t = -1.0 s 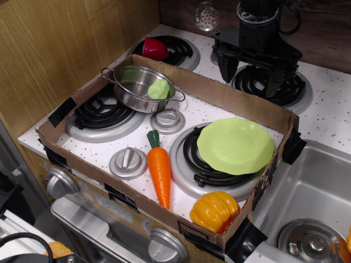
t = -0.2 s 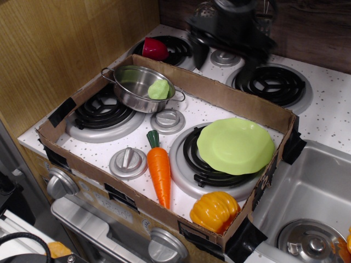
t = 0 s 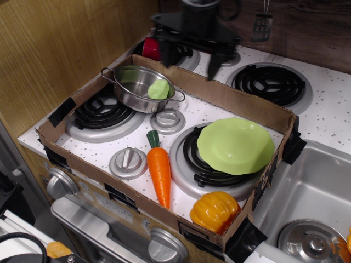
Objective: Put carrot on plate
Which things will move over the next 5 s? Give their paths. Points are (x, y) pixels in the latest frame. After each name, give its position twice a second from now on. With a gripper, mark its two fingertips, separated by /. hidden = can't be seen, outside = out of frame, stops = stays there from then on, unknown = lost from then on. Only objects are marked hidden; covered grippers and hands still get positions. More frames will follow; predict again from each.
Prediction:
orange toy carrot: (159, 169) (159, 169) (159, 169) (159, 169) (159, 169) (159, 168) (158, 167) (160, 152) (167, 105) (215, 123) (232, 145)
black robot gripper: (166, 67)/(210, 80) (127, 93)/(171, 105) (119, 110)/(164, 121) (119, 126)/(164, 130) (127, 135)/(168, 135) (135, 148)/(171, 147) (144, 150)/(165, 149) (155, 129)/(172, 128) (166, 78)/(183, 78) (213, 94)/(230, 95) (233, 119)/(250, 121)

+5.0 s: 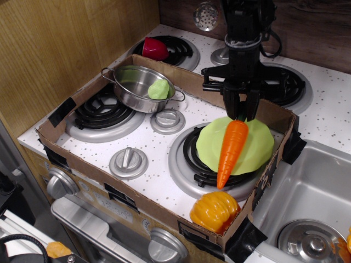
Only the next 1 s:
orange toy carrot: (232, 145) (222, 143) (219, 143)
black robot gripper: (233, 119)/(250, 121) (224, 107)/(263, 113) (233, 42)/(278, 57)

